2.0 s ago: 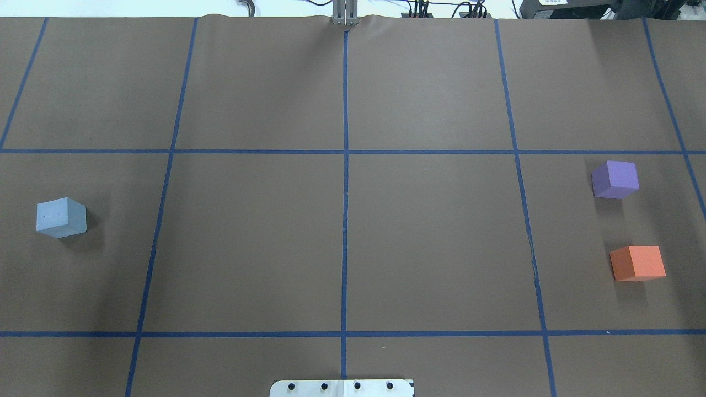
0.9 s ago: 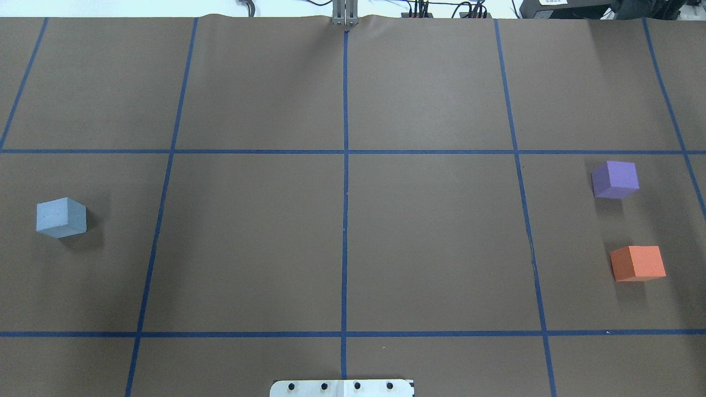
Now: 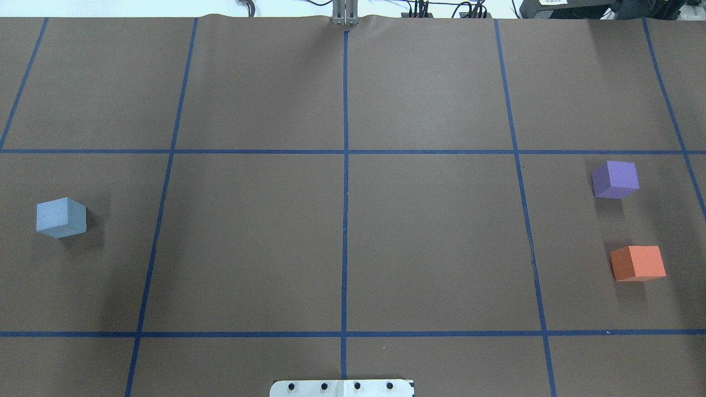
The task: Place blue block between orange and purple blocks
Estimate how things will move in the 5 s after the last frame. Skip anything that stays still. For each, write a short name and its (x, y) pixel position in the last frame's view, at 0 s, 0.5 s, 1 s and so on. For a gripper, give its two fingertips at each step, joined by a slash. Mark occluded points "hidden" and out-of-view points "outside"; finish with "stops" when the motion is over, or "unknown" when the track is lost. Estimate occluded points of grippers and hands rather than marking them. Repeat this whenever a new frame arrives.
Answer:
light blue block: (61, 217) (61, 217) (61, 217) (61, 217) (61, 217) (61, 215) (104, 191) (221, 177) (314, 180) (336, 199) (341, 205)
robot's left gripper: outside outside/(17, 181) (16, 201)/(59, 196) (34, 212)/(77, 208) (36, 218)/(78, 214) (50, 214)/(78, 213) (92, 189)/(119, 188) (214, 167)/(240, 168) (306, 175)/(332, 176) (328, 195)/(354, 197) (320, 180)/(362, 184)

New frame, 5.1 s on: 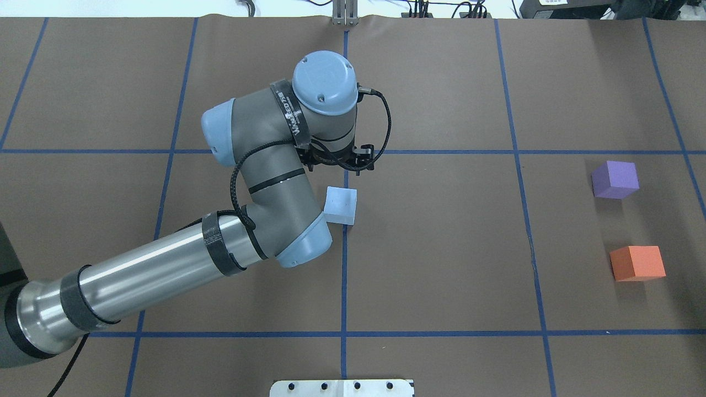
light blue block: (341, 205) (341, 205) (341, 205) (341, 205) (341, 205) (341, 205) (340, 205) (344, 201) (392, 185) (479, 162) (601, 166)
robot's left gripper: (310, 164)/(353, 168) (203, 94)/(245, 107) (61, 41)/(105, 59) outside/(7, 100) outside outside outside outside outside outside outside
robot's right gripper: outside outside (538, 119)/(575, 118) (399, 159)/(446, 159) (334, 183)/(380, 184) (325, 195)/(367, 197) (325, 205)/(366, 207) (331, 208)/(361, 209) (365, 190)/(392, 190) (465, 167)/(494, 163) (589, 176)/(618, 170)

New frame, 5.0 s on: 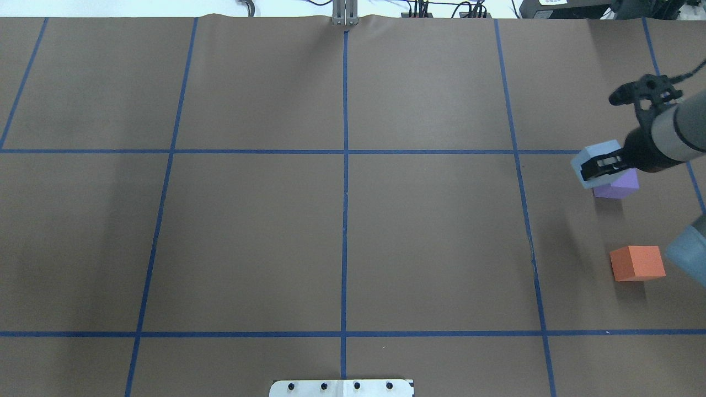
light blue block: (599, 164) (640, 189) (643, 195) (644, 200) (644, 204) (638, 209) (628, 216) (620, 217) stops
robot's right gripper: (583, 174)/(612, 167) (631, 197)/(658, 195) (629, 200)/(655, 201) (625, 204)/(651, 205) (630, 209)/(656, 210) (624, 214)/(651, 215) (613, 222)/(640, 221) (603, 223)/(643, 222) (643, 207)/(682, 203) outside outside

